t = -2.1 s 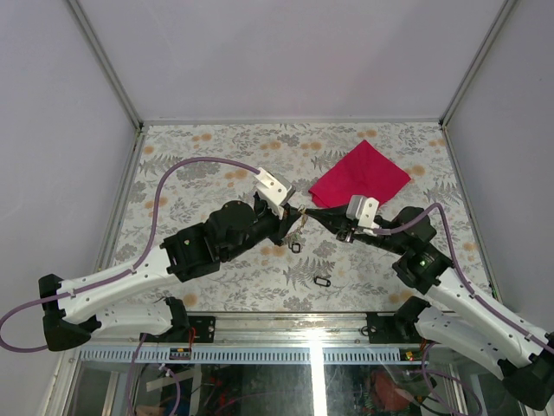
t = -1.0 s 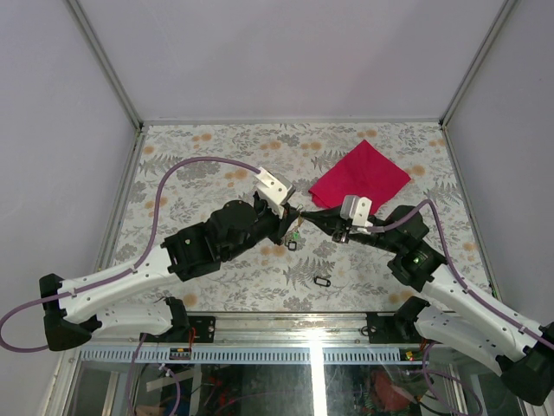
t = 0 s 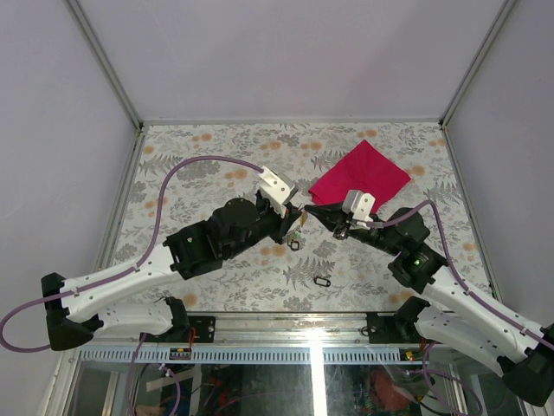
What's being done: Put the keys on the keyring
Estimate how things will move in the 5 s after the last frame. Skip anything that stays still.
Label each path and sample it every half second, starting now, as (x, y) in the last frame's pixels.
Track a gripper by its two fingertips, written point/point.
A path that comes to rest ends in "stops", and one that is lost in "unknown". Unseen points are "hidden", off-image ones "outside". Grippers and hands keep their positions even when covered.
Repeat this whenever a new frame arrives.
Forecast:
large metal keyring: (294, 227) (298, 226) (299, 225) (298, 230) (296, 235) (296, 236) (294, 241) stops
key with yellow tag: (304, 216) (312, 215) (313, 214) (310, 218) (309, 222) (310, 223) (310, 230) (310, 234) (310, 232) (310, 233) (311, 236)
robot's left gripper: (300, 211)/(302, 213) (303, 213)/(305, 215) (304, 215)/(306, 217) (302, 219)/(304, 221) (301, 221)/(303, 223) (303, 222)/(304, 224) (301, 231)/(303, 234) stops
robot's right gripper: (306, 206)/(306, 206) (310, 202)/(310, 202) (313, 200)/(313, 200) (308, 210)/(308, 210) (308, 211)/(308, 211) (311, 209)/(311, 209) (305, 221)/(305, 221) (307, 221)/(307, 221) (312, 223)/(312, 223) (313, 225)/(313, 225) (315, 229)/(315, 229)

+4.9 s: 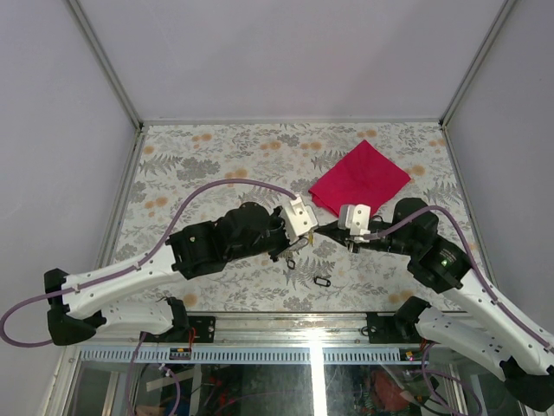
large metal keyring: (296, 244) (294, 245) (291, 252) (291, 252) (291, 252) (291, 253) (292, 256) (292, 259) (296, 266) (298, 270) (295, 265)
key with yellow tag: (311, 237) (310, 237) (305, 245) (304, 246) (305, 244) (306, 245) (310, 246) (314, 246) (318, 252) (316, 255) (305, 252)
robot's left gripper: (301, 232)/(302, 235) (300, 233)/(301, 236) (297, 242)/(298, 245) (297, 243)/(297, 246) (297, 243)/(297, 246) (297, 243)/(298, 246) (298, 245)/(298, 247) (299, 245)/(299, 247) (300, 252)/(301, 254) (302, 255)/(302, 257) (299, 249)/(300, 251)
robot's right gripper: (315, 229)/(315, 229) (322, 232)/(327, 218) (313, 239)/(322, 217) (305, 247)/(308, 230) (302, 247)/(303, 237) (302, 242)/(302, 241) (308, 241)/(308, 241) (311, 246)/(311, 246) (314, 252)/(314, 252) (316, 259)/(315, 253) (324, 249)/(326, 236)

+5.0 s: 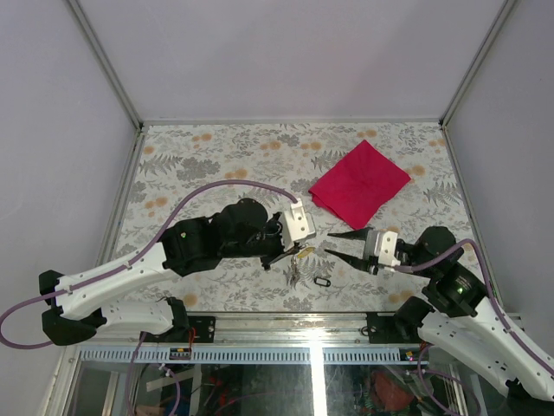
large metal keyring: (294, 264) (293, 256) (295, 257) (296, 259) (294, 256) (294, 257) (297, 263) (296, 265) (298, 273) (303, 289) (303, 289)
key with yellow tag: (305, 252) (308, 245) (310, 246) (307, 247) (308, 246) (307, 249) (309, 253) (311, 256) (310, 268) (303, 291) (306, 294)
robot's left gripper: (299, 248)/(299, 250) (299, 244)/(300, 245) (300, 244)/(300, 246) (300, 244)/(300, 246) (300, 244)/(300, 246) (299, 245)/(300, 247) (300, 248)/(301, 249) (301, 248)/(301, 250) (301, 247)/(302, 249) (296, 243)/(297, 244) (279, 249)/(285, 253)
robot's right gripper: (324, 248)/(327, 234) (316, 246)/(318, 236) (309, 251)/(309, 241) (307, 247)/(307, 242) (307, 243)/(307, 243) (307, 244)/(307, 244) (309, 249)/(309, 249) (312, 254)/(312, 254) (315, 259)/(314, 252) (320, 242)/(324, 231) (320, 255)/(329, 250)

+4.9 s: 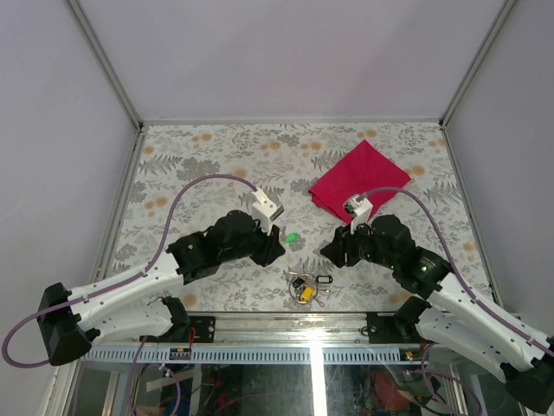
large metal keyring: (303, 289) (303, 289) (303, 289) (303, 289) (303, 288) (301, 288) (300, 274) (300, 252) (301, 243) stops
key with yellow tag: (306, 294) (306, 294) (305, 295) (305, 296) (305, 294) (305, 284) (309, 260) (307, 240) (308, 232) (306, 232) (304, 231)
robot's left gripper: (280, 246)/(286, 250) (276, 252)/(284, 255) (267, 240)/(278, 244) (265, 242)/(276, 245) (265, 242)/(276, 246) (269, 240)/(279, 246) (273, 239)/(282, 248) (285, 218)/(297, 238) (292, 219)/(301, 244) (302, 222)/(306, 237) (306, 231)/(306, 233)
robot's right gripper: (321, 251)/(330, 245) (315, 281)/(324, 278) (300, 285)/(313, 281) (302, 291)/(315, 286) (306, 288)/(309, 287) (301, 273)/(301, 273) (306, 250)/(306, 250) (305, 229)/(305, 229) (307, 218)/(307, 218) stops

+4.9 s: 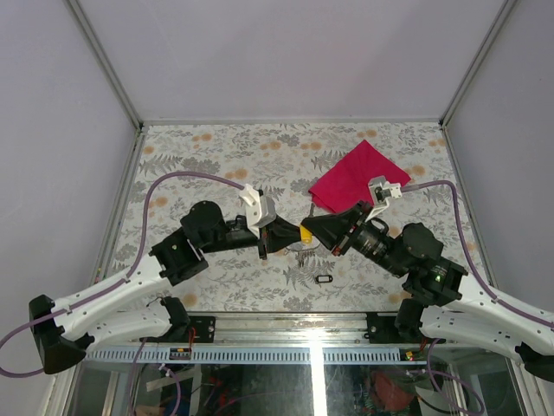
large metal keyring: (302, 244) (292, 234) (274, 226) hidden (274, 227) (275, 231) (278, 239) (281, 244) stops
key with yellow tag: (306, 233) (298, 225) (291, 211) hidden (285, 229) (286, 233) (291, 241) (294, 245) (296, 243) (300, 240) (293, 254)
robot's left gripper: (306, 231)/(306, 233) (297, 219)/(298, 221) (275, 196)/(276, 198) (267, 212)/(268, 214) (271, 219)/(271, 220) (278, 221)/(278, 223) (283, 231)/(283, 233) stops
robot's right gripper: (304, 219)/(304, 219) (314, 223)/(321, 215) (328, 222)/(339, 213) (334, 223)/(347, 215) (307, 254)/(316, 233) (289, 258)/(294, 232) (287, 252)/(292, 229) (287, 247)/(288, 238) (293, 241)/(293, 241) (297, 239)/(298, 238) (287, 249)/(287, 249)

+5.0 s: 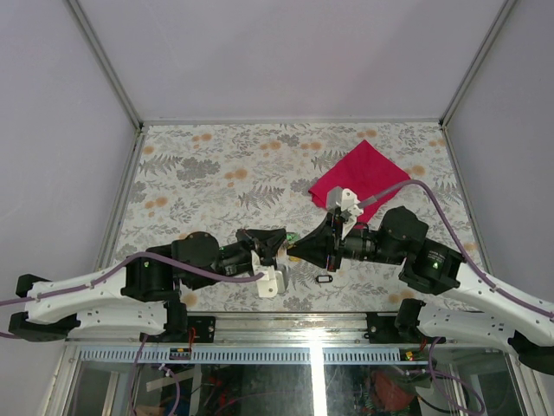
large metal keyring: (282, 246) (282, 246) (283, 244) (284, 243) (283, 245) (288, 255) stops
key with yellow tag: (293, 254) (298, 250) (297, 244) (305, 231) (292, 243) (297, 248) stops
robot's right gripper: (287, 249)/(287, 249) (293, 243)/(293, 242) (293, 237)/(293, 237) (297, 236)/(301, 228) (309, 237)/(317, 221) (312, 256)/(320, 238) (306, 260)/(309, 248) (303, 266)/(305, 257) (302, 269)/(303, 260) (300, 271)/(301, 260) (301, 266)/(302, 259)

